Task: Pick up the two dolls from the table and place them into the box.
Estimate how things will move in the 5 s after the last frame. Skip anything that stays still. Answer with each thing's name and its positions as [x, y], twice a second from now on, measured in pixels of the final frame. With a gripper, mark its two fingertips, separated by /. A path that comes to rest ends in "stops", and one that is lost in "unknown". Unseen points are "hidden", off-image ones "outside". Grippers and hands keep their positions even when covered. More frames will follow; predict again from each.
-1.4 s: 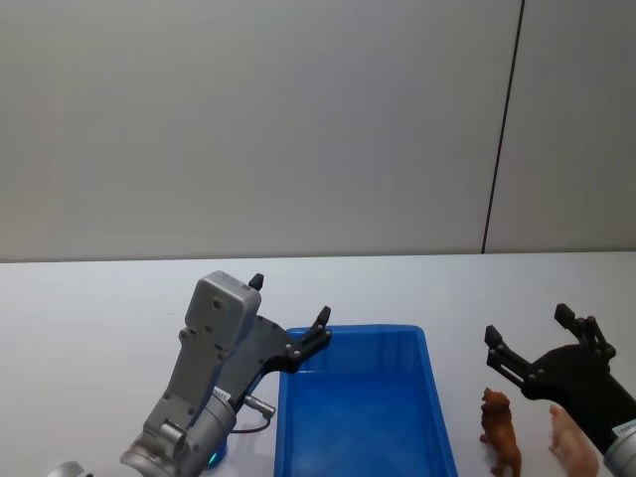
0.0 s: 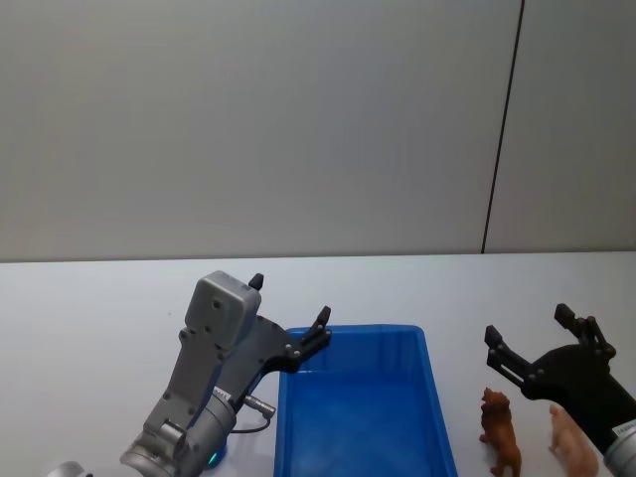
pink toy pig: [573, 442] [573, 442] [573, 442] [573, 442] [573, 442] [573, 442] [573, 441] [548, 421] [506, 388] [459, 360] [405, 409]
robot's right gripper: [489, 333]/[555, 311] [489, 333]/[555, 311] [501, 341]/[568, 321] [522, 373]/[590, 356] [545, 412]/[615, 397] [552, 444]/[618, 430] [559, 460]/[595, 452] [559, 442]/[585, 436] [525, 396]/[551, 387] [447, 379]/[471, 368] [393, 382]/[429, 362]

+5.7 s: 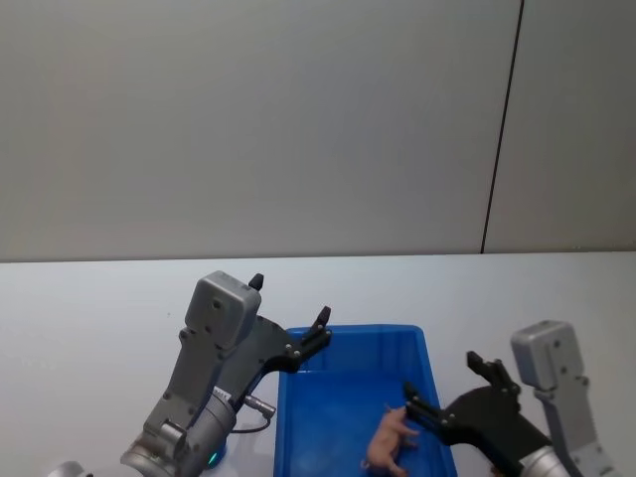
pink toy pig: [390, 441] [390, 441] [390, 441] [390, 441] [390, 441] [390, 441] [390, 441] [390, 441] [379, 443] stops
brown toy lion: [500, 432] [500, 432] [500, 432] [500, 432] [501, 431] [498, 423] [481, 390] [438, 357] [378, 389] [339, 406] [342, 405]
robot's right gripper: [405, 388]/[464, 359] [463, 397]/[527, 374] [498, 422]/[564, 403] [494, 443]/[558, 425] [484, 450]/[534, 435] [495, 452]/[515, 446] [481, 419]/[500, 413] [438, 379]/[456, 371] [387, 380]/[411, 368] [376, 380]/[426, 357] [430, 372]/[493, 353]

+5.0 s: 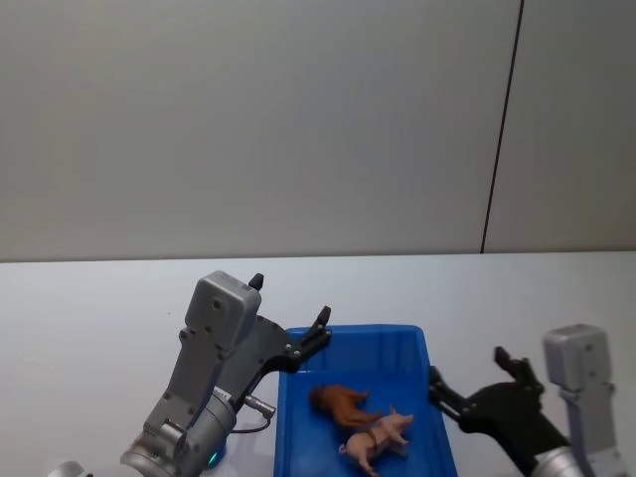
small blue toy: [207, 442] [207, 442] [207, 442] [207, 442] [207, 442] [205, 441] [201, 435] [218, 414] [262, 380] [306, 345] [312, 387]
robot's left gripper: [258, 280]/[322, 311] [254, 283]/[317, 314] [215, 306]/[278, 332] [182, 344]/[245, 366] [177, 384]/[237, 404] [183, 406]/[226, 420] [191, 415]/[209, 420] [200, 389]/[213, 393] [236, 338]/[246, 342] [300, 315]/[310, 321] [347, 308]/[379, 333]
robot's right gripper: [430, 372]/[493, 353] [472, 374]/[538, 359] [485, 374]/[552, 360] [489, 374]/[556, 361] stops

